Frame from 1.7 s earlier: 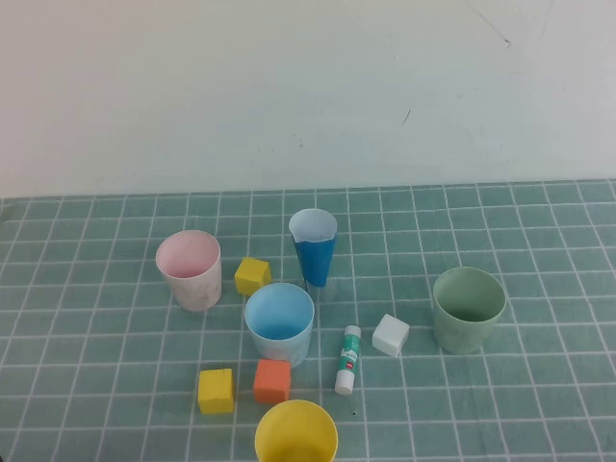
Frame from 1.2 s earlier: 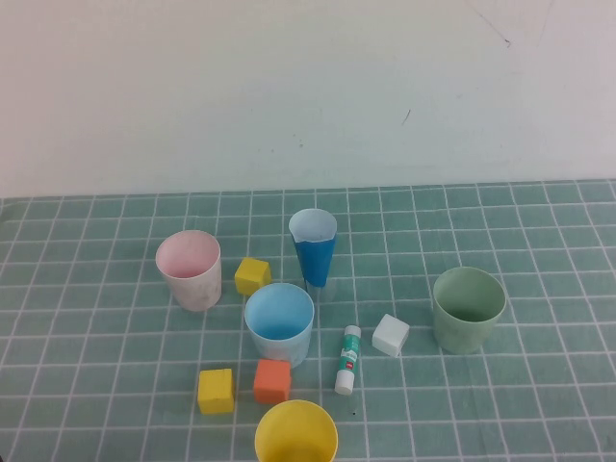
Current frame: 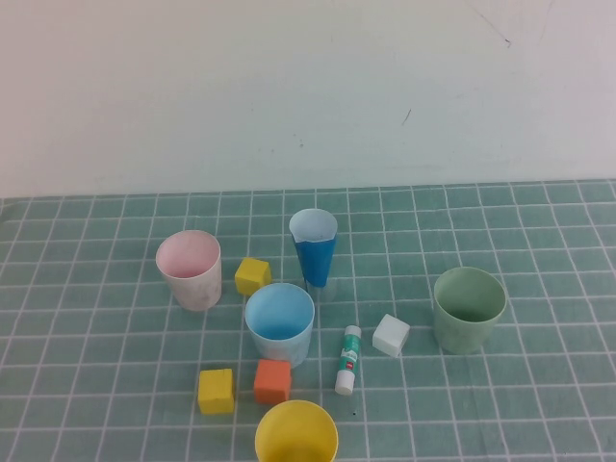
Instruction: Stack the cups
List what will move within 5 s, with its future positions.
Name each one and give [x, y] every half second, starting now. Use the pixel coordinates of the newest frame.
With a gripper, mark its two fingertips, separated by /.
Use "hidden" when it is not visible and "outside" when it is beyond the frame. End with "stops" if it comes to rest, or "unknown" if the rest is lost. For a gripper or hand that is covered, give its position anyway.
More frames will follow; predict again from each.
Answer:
pink cup: [189, 270] [189, 270] [189, 270] [189, 270] [189, 270] [195, 265] [229, 264] [278, 280] [278, 297] [278, 313] [278, 313]
robot's left gripper: outside outside outside [83, 203]/[125, 207] [134, 230]/[177, 236] [168, 272]/[181, 274] [206, 222]/[207, 222] [256, 267]/[257, 268] [256, 276]/[260, 279] [250, 244]/[267, 253] [211, 89]/[212, 89]
robot's right gripper: outside outside outside outside outside outside outside outside outside outside [551, 354]/[551, 354]

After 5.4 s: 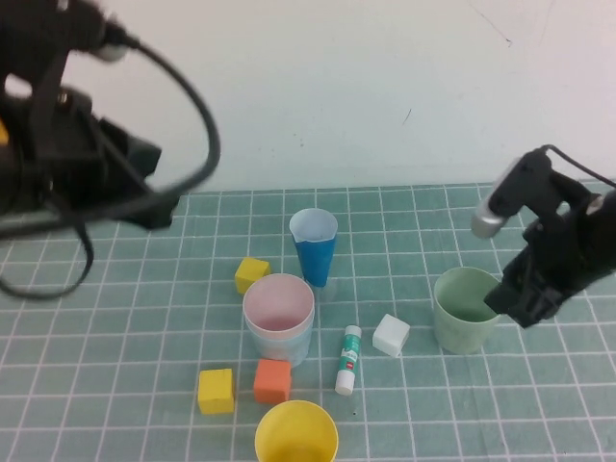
green cup: [469, 310] [469, 312] [462, 280] [371, 350] [327, 402] [315, 416] [303, 428] [295, 371] [289, 296] [285, 279] [278, 294]
yellow cup: [296, 439] [296, 439] [296, 439] [296, 439] [299, 438] [300, 438] [300, 438] [295, 381] [289, 310] [285, 291] [279, 304]
robot's left gripper: [150, 159]/[151, 160] [143, 232]/[144, 232] [146, 229]/[147, 229] [151, 206]/[151, 206] [153, 207]/[153, 207] [155, 208]/[156, 208] [155, 217]/[155, 218] [149, 212]/[150, 212] [139, 217]/[139, 217] [137, 228]/[137, 228] [131, 210]/[131, 210]
robot's right gripper: [494, 305]/[509, 282] [470, 312]/[486, 287] [484, 267]/[484, 266] [340, 346]/[341, 344] [324, 381]/[325, 379] [309, 389]/[314, 353] [307, 435]/[311, 398] [289, 410]/[289, 405] [283, 214]/[283, 209] [287, 264]/[287, 260] [284, 261]/[290, 238]

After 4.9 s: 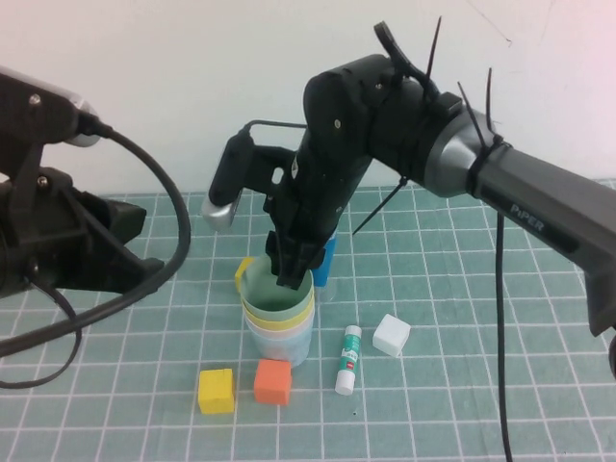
robot's left gripper: [138, 219]/[138, 219] outside outside outside outside outside outside outside stops
robot's right gripper: [279, 273]/[286, 248] [349, 98]/[350, 97] [596, 50]/[596, 49] outside outside outside outside outside outside outside outside

